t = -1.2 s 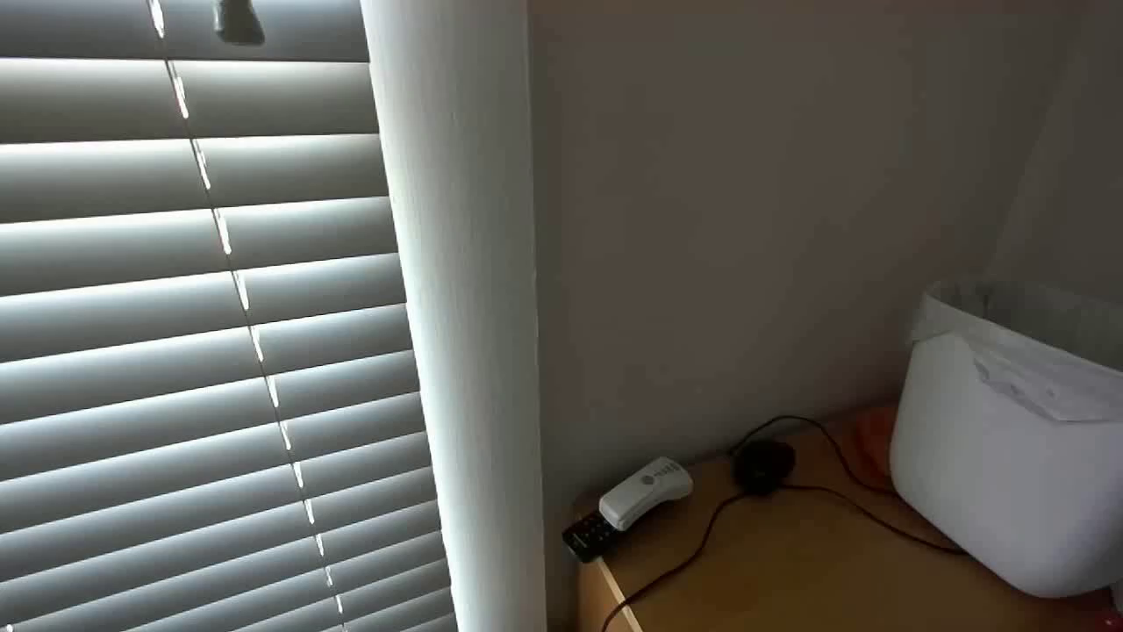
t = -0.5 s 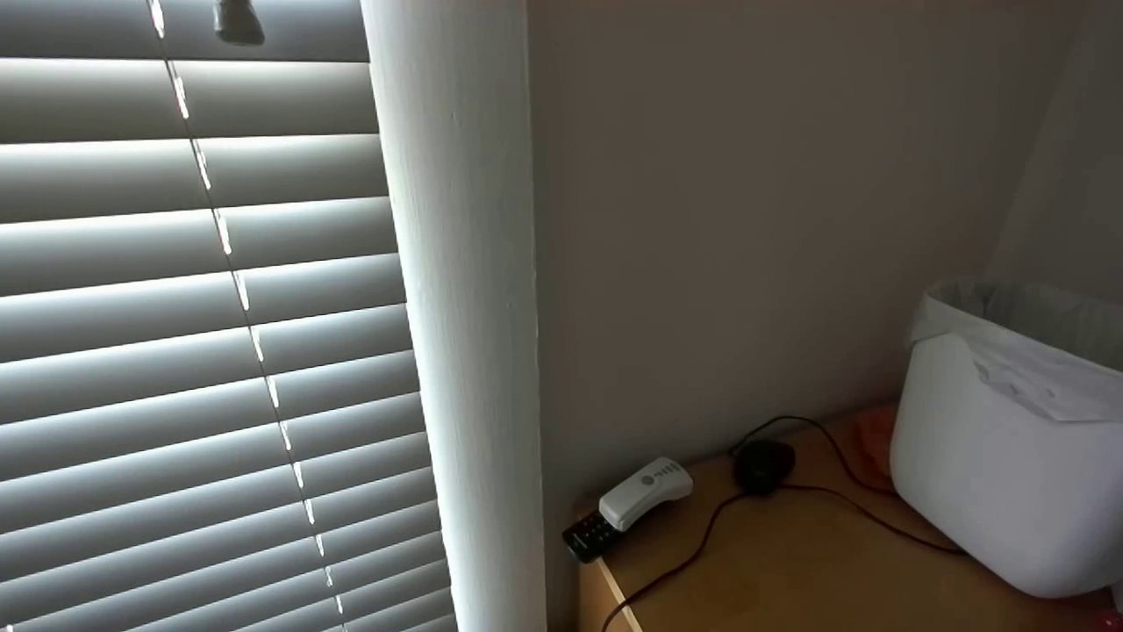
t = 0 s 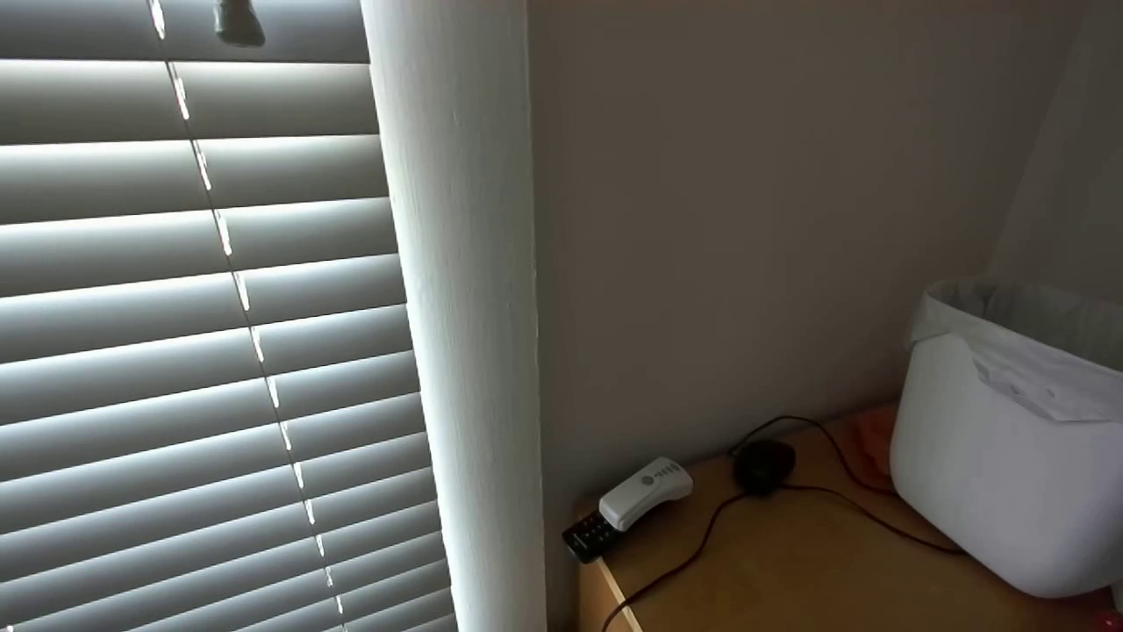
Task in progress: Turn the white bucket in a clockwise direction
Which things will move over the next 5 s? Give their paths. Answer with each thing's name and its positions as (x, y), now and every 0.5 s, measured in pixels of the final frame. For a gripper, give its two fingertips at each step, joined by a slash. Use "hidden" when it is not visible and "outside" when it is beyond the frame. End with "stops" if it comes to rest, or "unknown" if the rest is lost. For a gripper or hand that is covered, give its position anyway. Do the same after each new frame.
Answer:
white bucket with plastic liner: (1019, 434) (1019, 434) (1019, 434) (1019, 434) (1019, 434) (1020, 434) (1028, 441) (1036, 448) (1041, 457) (1038, 473) (1037, 486)
gripper: outside outside/(1103, 327) outside/(1103, 312) outside/(1049, 331) (1076, 360)/(1008, 368) (1036, 382)/(1012, 385) (1024, 380)/(1022, 380) (1039, 380)/(1037, 381) (1043, 380)/(1041, 380) (1005, 382)/(1001, 382) (985, 386)/(981, 385)

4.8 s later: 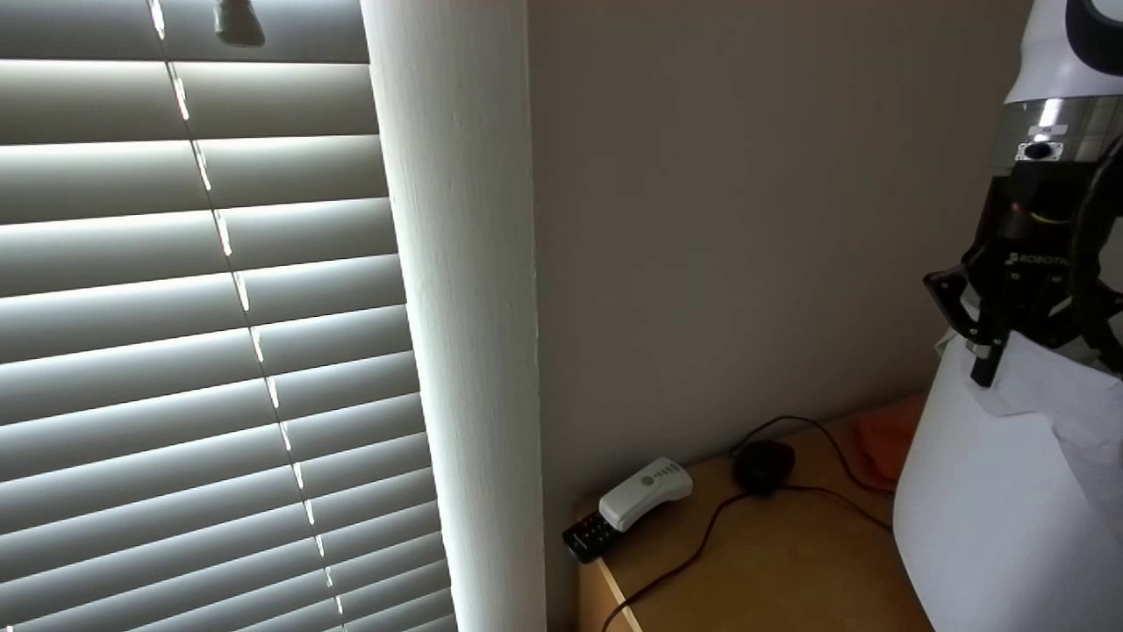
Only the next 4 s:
white bucket with plastic liner: (1035, 483) (1039, 491) (1046, 502) (1023, 502) (1002, 501) (987, 496) stops
gripper: (989, 385)/(985, 384) (984, 386)/(980, 386) (982, 407)/(978, 406) (969, 404)/(965, 402) (932, 397)/(929, 395) (919, 393)/(897, 384) (963, 368)/(880, 343) outside/(982, 332) outside/(1107, 339)

